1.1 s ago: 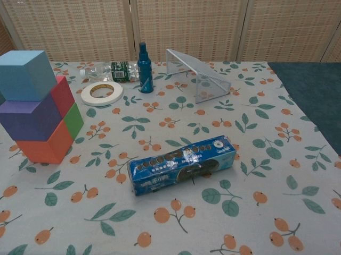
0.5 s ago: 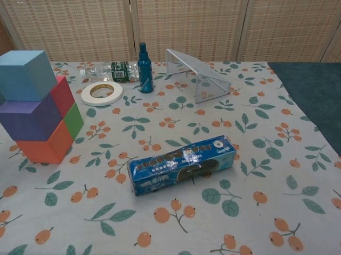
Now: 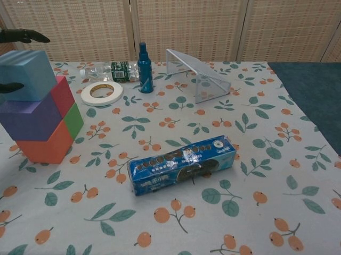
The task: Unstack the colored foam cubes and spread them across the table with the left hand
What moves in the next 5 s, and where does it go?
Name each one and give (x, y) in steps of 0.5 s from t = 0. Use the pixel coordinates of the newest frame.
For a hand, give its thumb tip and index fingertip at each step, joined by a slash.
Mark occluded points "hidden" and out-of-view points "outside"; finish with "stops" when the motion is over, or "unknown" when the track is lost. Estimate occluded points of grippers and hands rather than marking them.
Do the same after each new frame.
light blue foam cube: (25, 75) (27, 73) (39, 55) (55, 53) (71, 66) (71, 75) (58, 80) stops
left robot hand: (23, 86)/(50, 41) (33, 82)/(54, 51) (48, 61)/(61, 42) (66, 57)/(73, 42) (70, 65)/(76, 43) (72, 67)/(81, 33) (70, 76)/(89, 32) (46, 103)/(74, 49) (27, 130)/(55, 76) (23, 138)/(46, 88) (18, 135)/(38, 89)

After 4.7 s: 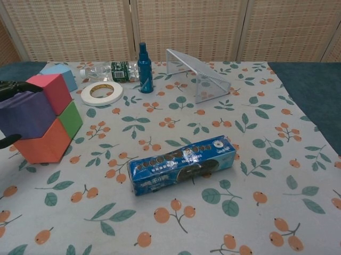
purple foam cube: (25, 114) (21, 114) (20, 116) (14, 115) hidden hidden hidden hidden hidden hidden hidden
red foam cube: (44, 95) (44, 95) (44, 96) (45, 96) (45, 96) (45, 96) (45, 96) (45, 96) (45, 96) (60, 87) (98, 104)
orange foam cube: (42, 140) (40, 140) (40, 141) (38, 141) (22, 142) (10, 142) stops
left robot hand: (21, 137)/(43, 89) (17, 134)/(35, 89) (13, 128)/(32, 90) (6, 120)/(26, 90) outside outside outside outside (34, 104)/(52, 62) (68, 95)/(83, 67) (107, 113)/(120, 93)

